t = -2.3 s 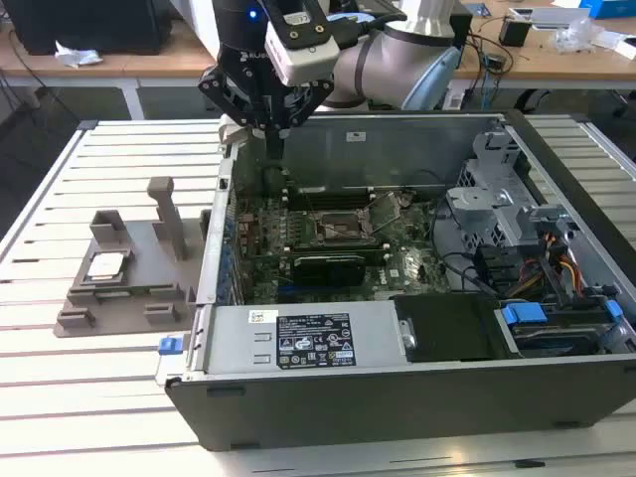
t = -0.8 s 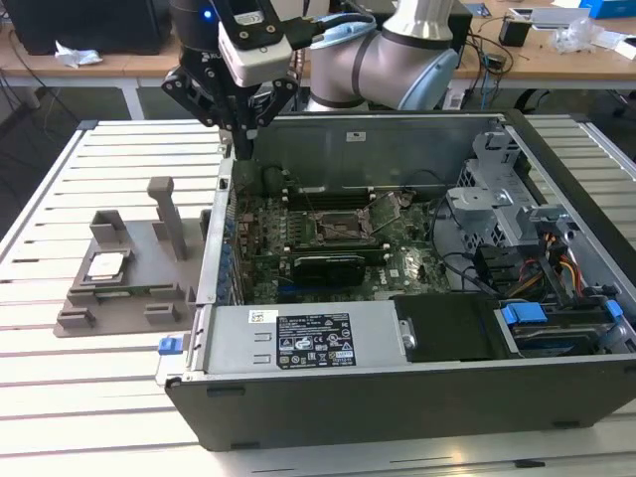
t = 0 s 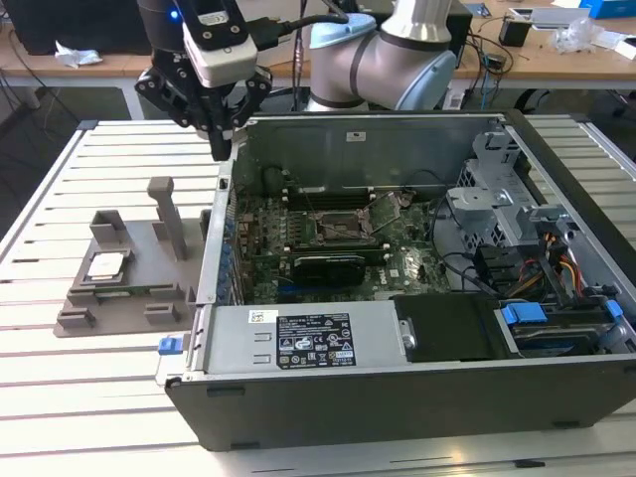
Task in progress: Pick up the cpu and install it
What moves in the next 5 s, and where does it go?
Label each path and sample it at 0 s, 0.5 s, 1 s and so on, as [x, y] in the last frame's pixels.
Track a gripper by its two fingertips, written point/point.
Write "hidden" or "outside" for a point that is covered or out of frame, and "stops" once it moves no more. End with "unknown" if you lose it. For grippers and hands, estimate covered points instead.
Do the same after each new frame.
gripper: [231, 159]/[231, 159] [214, 159]/[213, 159] [201, 159]/[200, 159] [185, 160]/[184, 160] [172, 160]/[172, 160] [163, 160]/[163, 160] [148, 160]/[148, 160] [134, 161]/[134, 161] [125, 161]/[125, 161] [114, 161]/[114, 161] [103, 161]/[102, 161]

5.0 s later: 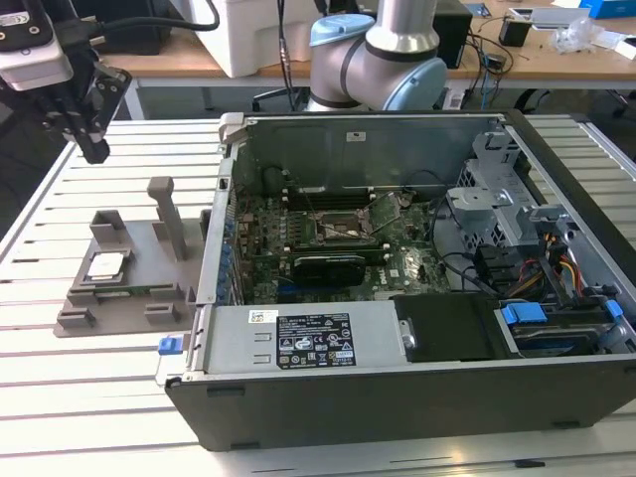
gripper: [103, 161]/[102, 161] [93, 161]/[93, 161] [83, 162]/[82, 162] [73, 162]/[73, 162] [61, 162]/[60, 162] [49, 162]/[49, 162] [42, 162]/[42, 162] [42, 162]/[41, 162] [42, 162]/[41, 162] [56, 162]/[26, 162] [65, 160]/[13, 159]

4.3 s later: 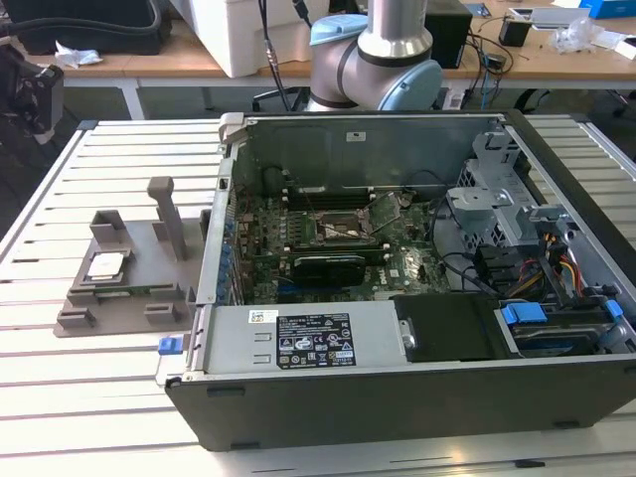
gripper: [47, 163]/[35, 162] [62, 160]/[16, 160] [62, 165]/[8, 165] [62, 165]/[8, 166] [63, 166]/[10, 167] [68, 174]/[15, 175] [70, 179]/[18, 180] [72, 184]/[21, 185] [75, 188]/[23, 189] [77, 192]/[26, 193] [78, 195]/[28, 196]

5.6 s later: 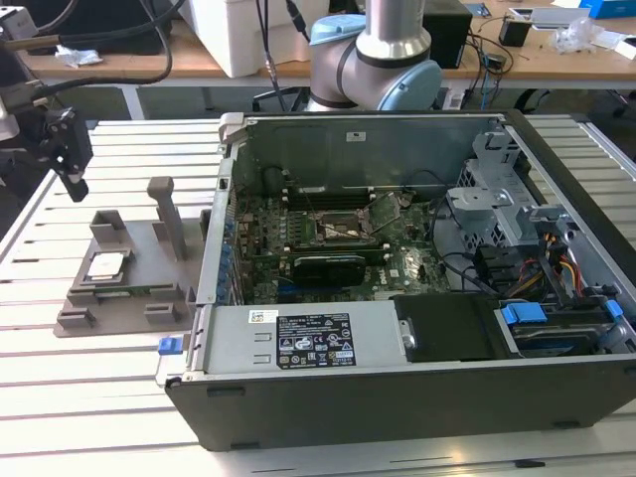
gripper: [81, 199]/[31, 200] [83, 203]/[33, 204] [84, 206]/[35, 207] [86, 210]/[38, 211] [88, 213]/[40, 214] [90, 217]/[42, 218] [91, 220]/[44, 221] [93, 222]/[46, 223] [94, 225]/[48, 226] [96, 229]/[50, 230] [99, 233]/[53, 234]

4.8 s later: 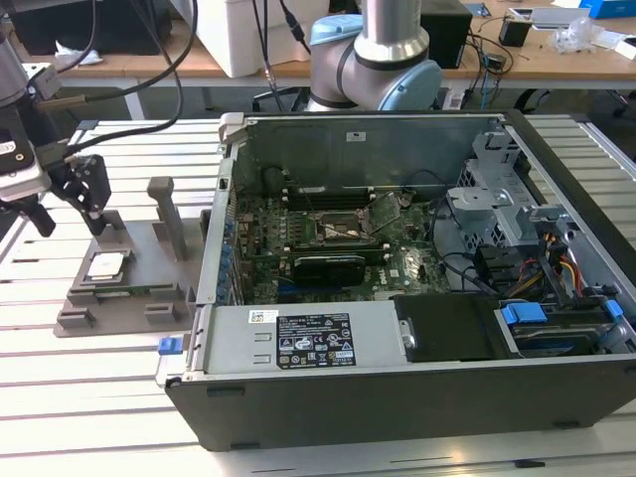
gripper: [98, 232]/[52, 233] [100, 236]/[55, 237] [102, 240]/[58, 241] [106, 240]/[61, 242] [108, 240]/[64, 243] [110, 243]/[66, 245] [111, 245]/[67, 248] [112, 248]/[69, 250] [114, 250]/[70, 253] [115, 254]/[73, 256] [117, 257]/[74, 259]

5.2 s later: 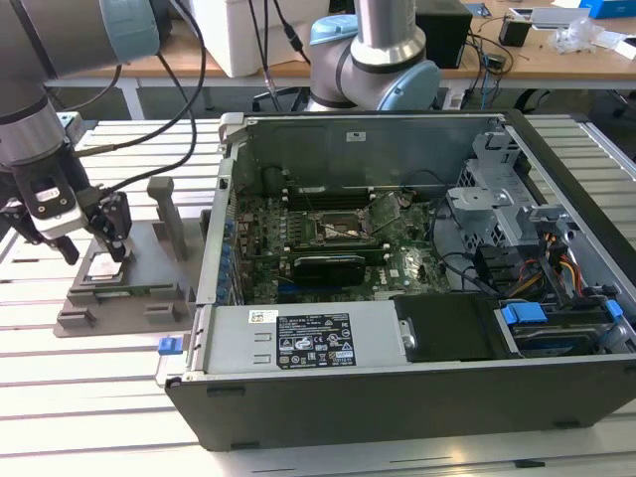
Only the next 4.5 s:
gripper: [117, 258]/[75, 260] [121, 259]/[79, 262] [124, 260]/[83, 262] [125, 261]/[84, 264] [126, 264]/[85, 267] stops

